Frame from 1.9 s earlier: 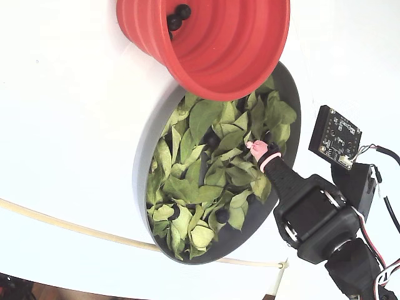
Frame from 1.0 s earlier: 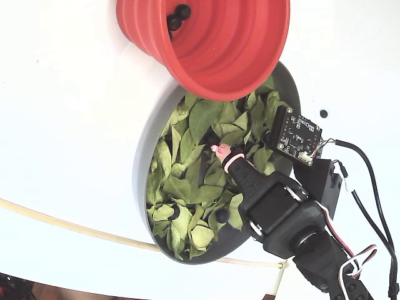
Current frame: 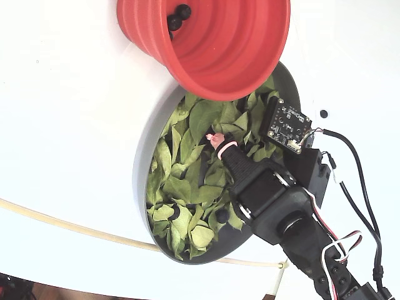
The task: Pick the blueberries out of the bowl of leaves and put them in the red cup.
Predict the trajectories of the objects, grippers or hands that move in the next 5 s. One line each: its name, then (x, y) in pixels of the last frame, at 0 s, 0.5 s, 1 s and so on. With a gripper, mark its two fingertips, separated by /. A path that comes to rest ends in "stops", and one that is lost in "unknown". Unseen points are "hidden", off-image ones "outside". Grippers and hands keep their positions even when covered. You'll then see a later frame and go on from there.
green leaf: (230, 141) (230, 141) (230, 140) (229, 137) (229, 134) (230, 135) (231, 136) (233, 137) (252, 134) (275, 124) (294, 109)
gripper: (231, 149)/(225, 142) (226, 146)/(219, 140) (219, 148)/(213, 142) (220, 143)/(213, 137) (217, 143)/(211, 137) (216, 142)/(213, 139) (219, 143)/(215, 141) (222, 144)/(219, 142) (239, 144)/(236, 142) (256, 132)/(253, 129) (268, 114)/(265, 112)

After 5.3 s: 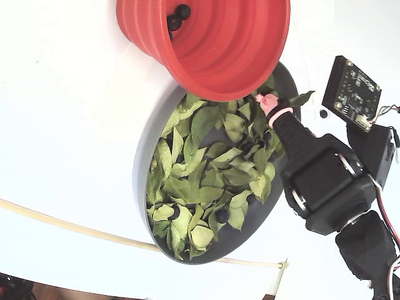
green leaf: (298, 101) (306, 82) (313, 63) (307, 46) (245, 28) (174, 11) stops
gripper: (278, 107)/(275, 105) (290, 92)/(287, 89) (295, 70)/(292, 67) (294, 48)/(291, 45) (273, 46)/(263, 36) (281, 71)/(272, 63) (291, 99)/(283, 91) (271, 141)/(264, 135) (268, 171)/(261, 165) (252, 198)/(245, 193) (240, 217)/(233, 212)

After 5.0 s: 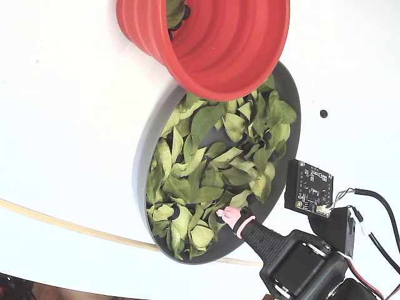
gripper: (240, 217)/(233, 212) (239, 220)/(232, 216) (224, 227)/(217, 222) (210, 228)/(203, 223) (197, 229)/(190, 225) (188, 226)/(180, 221) (181, 222)/(173, 217) (188, 215)/(180, 210) (186, 212)/(177, 206) (195, 203)/(185, 197) (195, 204)/(187, 199)

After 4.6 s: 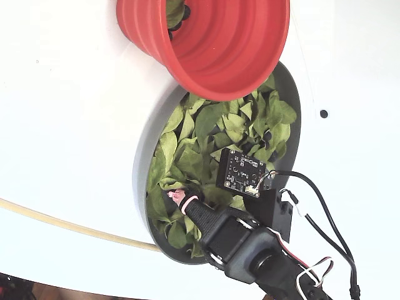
gripper: (196, 203)/(186, 197) (196, 203)/(189, 198) (198, 200)/(192, 196) (194, 202)/(191, 200) (199, 201)/(195, 199) (219, 193)/(216, 191) (235, 183)/(232, 181) (252, 168)/(249, 165) (266, 144)/(262, 141) (271, 121)/(267, 118) (280, 100)/(276, 96)

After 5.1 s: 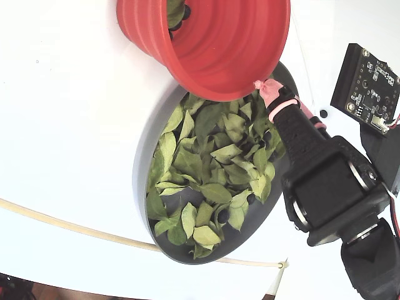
gripper: (283, 92)/(278, 89) (284, 69)/(280, 65) (302, 42)/(297, 37) (301, 55)/(291, 44) (296, 94)/(288, 85) (294, 126)/(288, 118) (302, 148)/(296, 141) (303, 160)/(299, 153) (295, 164)/(291, 158) (290, 165)/(286, 159) (282, 161)/(278, 155)

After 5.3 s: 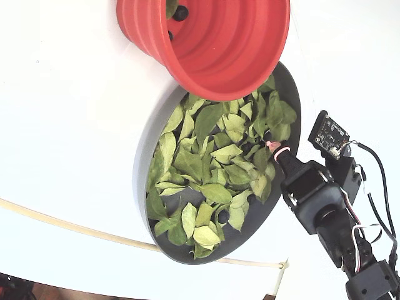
gripper: (282, 155)/(278, 149) (276, 150)/(273, 144) (273, 142)/(270, 137) (275, 137)/(272, 131) (271, 136)/(268, 130) (264, 140)/(260, 134) (256, 144)/(253, 137) (245, 151)/(243, 146) (240, 154)/(239, 152) (242, 154)/(242, 153) (249, 150)/(249, 150)

